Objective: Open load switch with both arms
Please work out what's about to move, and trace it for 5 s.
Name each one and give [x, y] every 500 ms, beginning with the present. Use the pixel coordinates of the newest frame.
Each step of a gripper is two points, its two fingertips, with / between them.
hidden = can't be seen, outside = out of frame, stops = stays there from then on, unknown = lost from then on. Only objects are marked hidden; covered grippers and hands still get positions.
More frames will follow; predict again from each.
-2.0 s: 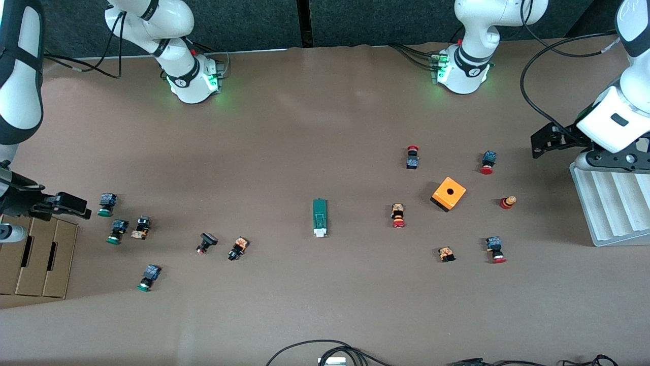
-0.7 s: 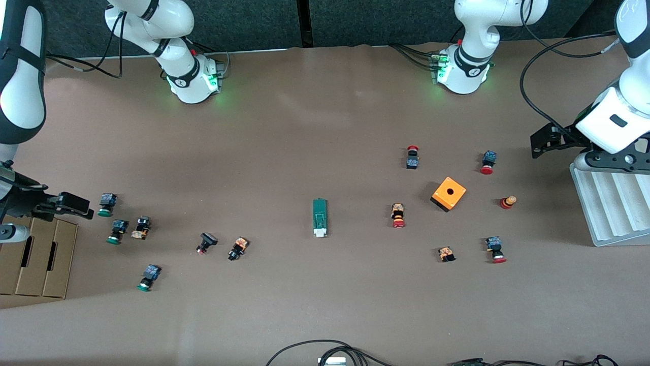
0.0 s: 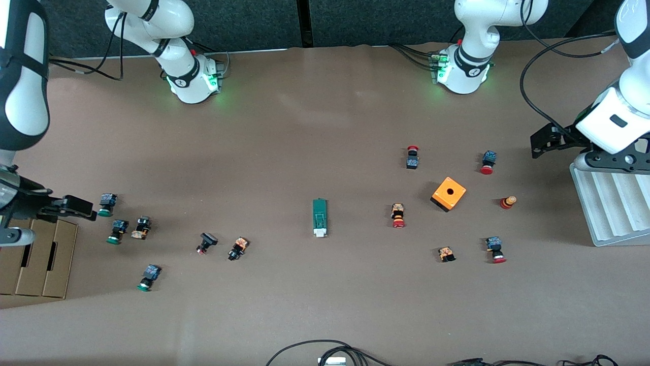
robot's left gripper: [535, 156]/[579, 158] [535, 156]/[580, 158] [535, 159]/[579, 161] [525, 169]/[568, 172] [475, 164]/[514, 165] [404, 172]/[439, 166] [359, 171]/[390, 164] [332, 179]/[361, 174] [311, 170]/[339, 170] [308, 190]/[336, 190] [305, 198]/[332, 199]
robot's right gripper: [58, 219]/[94, 218] [66, 224]/[101, 222] [65, 224]/[100, 222] [65, 224]/[100, 222] [64, 227]/[100, 225] [66, 227]/[101, 225] [71, 229]/[105, 227] [85, 236]/[117, 234] [99, 240]/[128, 239] [124, 248]/[154, 244] [143, 254]/[173, 246]

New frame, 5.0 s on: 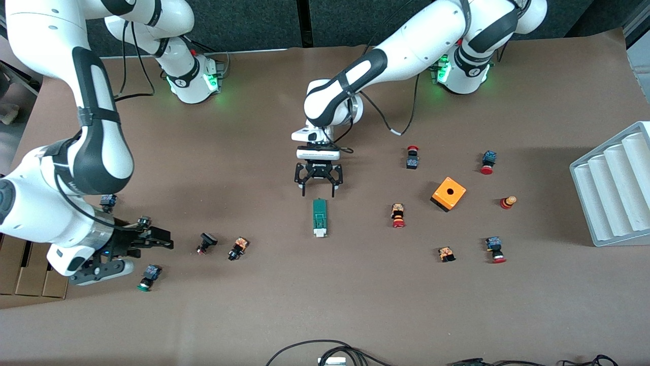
robot's left gripper: [305, 198]/[332, 199] [305, 206]/[331, 207] [309, 211]/[328, 212] stops
robot's right gripper: [142, 254]/[172, 246] [183, 255]/[211, 238] [213, 256]/[233, 229] [244, 256]/[257, 227] [276, 257]/[286, 228] [291, 258]/[298, 231] [301, 257]/[307, 231] [310, 255]/[316, 230] [314, 253]/[321, 228] [317, 251]/[323, 226] [314, 247]/[320, 222]

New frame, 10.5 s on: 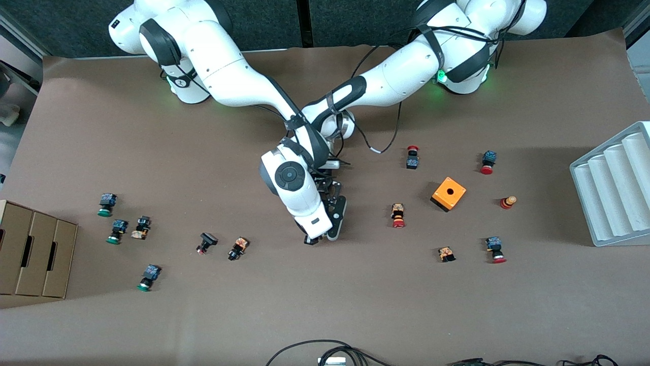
robot's right gripper: [319, 238]/[322, 230] [320, 236]/[322, 229] [320, 234]/[322, 226] [322, 226]/[324, 218] [324, 221]/[326, 214] [322, 219]/[324, 211] [320, 217]/[323, 209] stops

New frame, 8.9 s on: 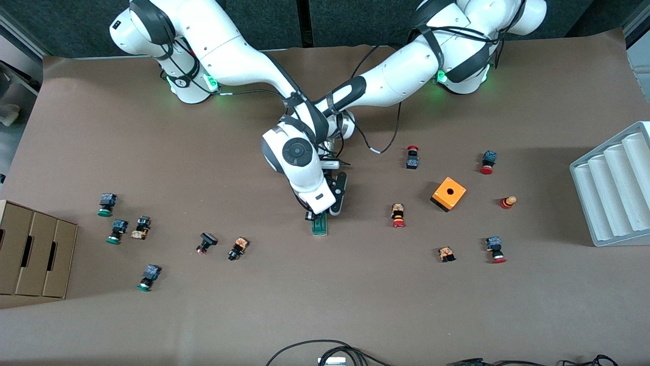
robot's right gripper: [317, 214]/[319, 207] [318, 214]/[319, 208] [318, 214]/[319, 208] [318, 214]/[319, 208] [318, 214]/[319, 206] [314, 212]/[317, 201] [311, 203]/[313, 192] stops

